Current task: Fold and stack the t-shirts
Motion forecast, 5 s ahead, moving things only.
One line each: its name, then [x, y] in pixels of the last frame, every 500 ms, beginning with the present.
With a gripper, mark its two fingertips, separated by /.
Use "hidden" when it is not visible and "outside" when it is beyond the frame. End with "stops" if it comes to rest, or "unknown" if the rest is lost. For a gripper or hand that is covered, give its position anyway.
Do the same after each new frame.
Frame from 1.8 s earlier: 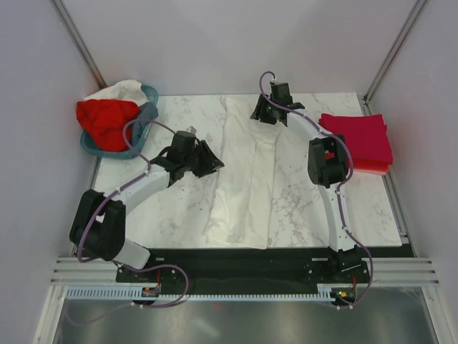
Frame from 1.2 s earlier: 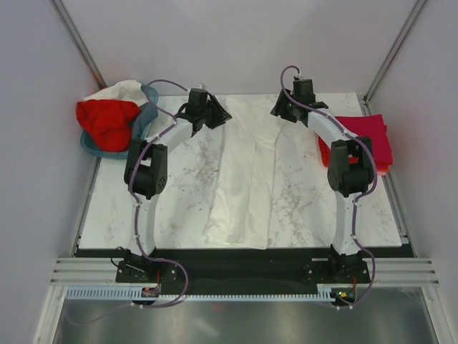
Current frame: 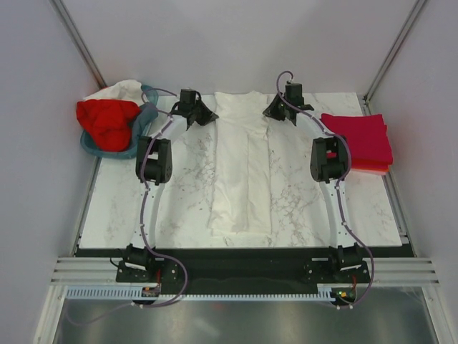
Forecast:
white t-shirt: [241, 163] [241, 163] [241, 163] [241, 163] [241, 163] [240, 165] [240, 166] [240, 167] [240, 162] [240, 148] [240, 141]
robot's left gripper: [217, 117]/[217, 117] [207, 125]/[214, 118] [201, 165]/[209, 159] [203, 212]/[212, 208] [209, 221]/[214, 218] [213, 227]/[216, 225] [213, 230]/[213, 230] [214, 233]/[214, 233] [218, 212]/[218, 212] [221, 158]/[221, 158] [221, 140]/[221, 140]
robot's right gripper: [264, 113]/[267, 115] [258, 119]/[268, 125] [258, 151]/[269, 154] [267, 201]/[276, 202] [265, 223]/[273, 224] [265, 229]/[268, 229] [269, 230]/[269, 230] [269, 229]/[269, 229] [265, 207]/[265, 207] [266, 160]/[266, 160] [266, 146]/[266, 146]

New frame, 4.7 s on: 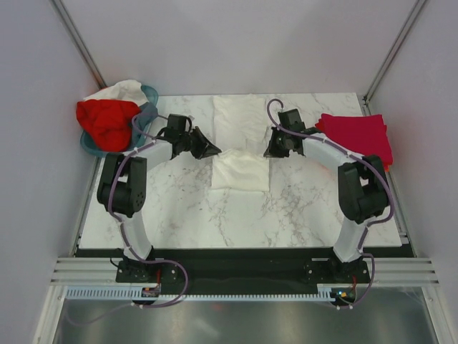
white t-shirt: [240, 143] [240, 140] [240, 138] [240, 138] [240, 138] [240, 138] [240, 138] [240, 138] [240, 146] [240, 157] [241, 160]
robot's left gripper: [220, 151]/[220, 151] [220, 136]/[220, 136] [213, 138]/[221, 128] [202, 156]/[215, 145] [205, 175]/[214, 169] [210, 176]/[216, 173] [215, 179]/[215, 179] [211, 177]/[211, 177] [210, 189]/[210, 189] [210, 191]/[210, 191] [209, 184]/[209, 184]
robot's right gripper: [266, 155]/[266, 155] [266, 140]/[266, 140] [258, 130]/[269, 135] [267, 150]/[277, 154] [262, 171]/[268, 172] [264, 178]/[269, 178] [266, 179]/[266, 179] [270, 176]/[270, 176] [272, 188]/[272, 188] [278, 185]/[278, 185] [281, 170]/[281, 170]

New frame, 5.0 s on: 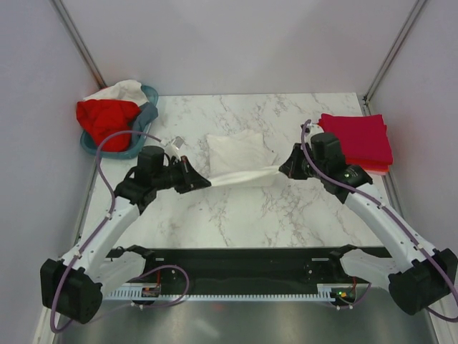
white t-shirt: [241, 160] [240, 160] [238, 155] [236, 151] [234, 147] [234, 146] [234, 146] [236, 145] [270, 139] [333, 127] [375, 136]
robot's left gripper: [209, 183]/[209, 183] [208, 155]/[208, 155] [206, 137]/[206, 137] [205, 123]/[207, 121] [201, 132]/[210, 124] [200, 138]/[210, 130] [205, 133]/[211, 128] [212, 129]/[212, 129] [237, 111]/[237, 111] [309, 104]/[309, 104] [346, 128]/[346, 128]
robot's right gripper: [281, 169]/[281, 169] [275, 146]/[275, 146] [270, 126]/[270, 126] [260, 119]/[261, 119] [254, 125]/[264, 128] [254, 126]/[261, 129] [256, 128]/[258, 130] [257, 128]/[257, 128] [284, 98]/[284, 98] [372, 95]/[372, 95] [414, 112]/[414, 112]

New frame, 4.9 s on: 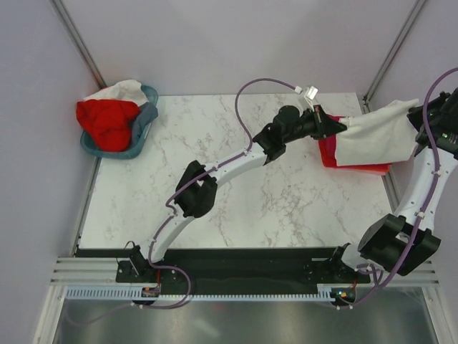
white t-shirt: [376, 136] [366, 138] [364, 135] [357, 136] [355, 136] [355, 136] [355, 136] [355, 136] [355, 136] [355, 136] [350, 137]
robot's left gripper: [345, 126]/[345, 126] [346, 118]/[346, 118] [340, 113]/[340, 113] [315, 103]/[328, 97] [270, 106]/[285, 98] [238, 120]/[253, 111] [217, 142]/[234, 134] [206, 162]/[224, 156] [204, 168]/[223, 162] stops
robot's right gripper: [413, 110]/[413, 110] [406, 120]/[406, 120] [398, 112]/[398, 112] [378, 87]/[389, 99] [365, 105]/[371, 113] [322, 109]/[326, 114] [290, 130]/[297, 130] [301, 145]/[304, 144] [313, 151]/[316, 150] [323, 152]/[325, 150] [322, 151]/[322, 151]

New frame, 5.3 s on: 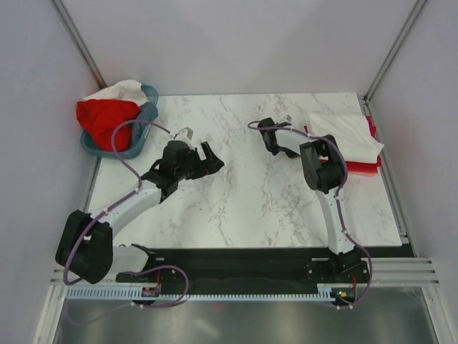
white t-shirt: [343, 138] [339, 139] [334, 140] stops
robot's right gripper: [311, 152]/[311, 152] [295, 156]/[299, 153] [276, 146]/[279, 145] [293, 117]/[293, 117] [302, 130]/[302, 130] [300, 144]/[300, 144] [305, 112]/[305, 112] [303, 119]/[303, 119] [332, 120]/[332, 120] [331, 145]/[331, 145] [342, 134]/[342, 134]

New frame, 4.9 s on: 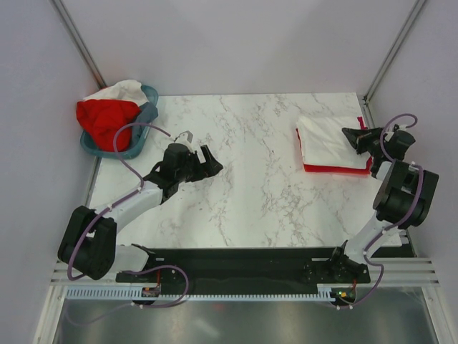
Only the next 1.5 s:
robot's right gripper: [344, 130]/[344, 130] [344, 124]/[344, 124] [339, 118]/[339, 118] [338, 110]/[339, 112]

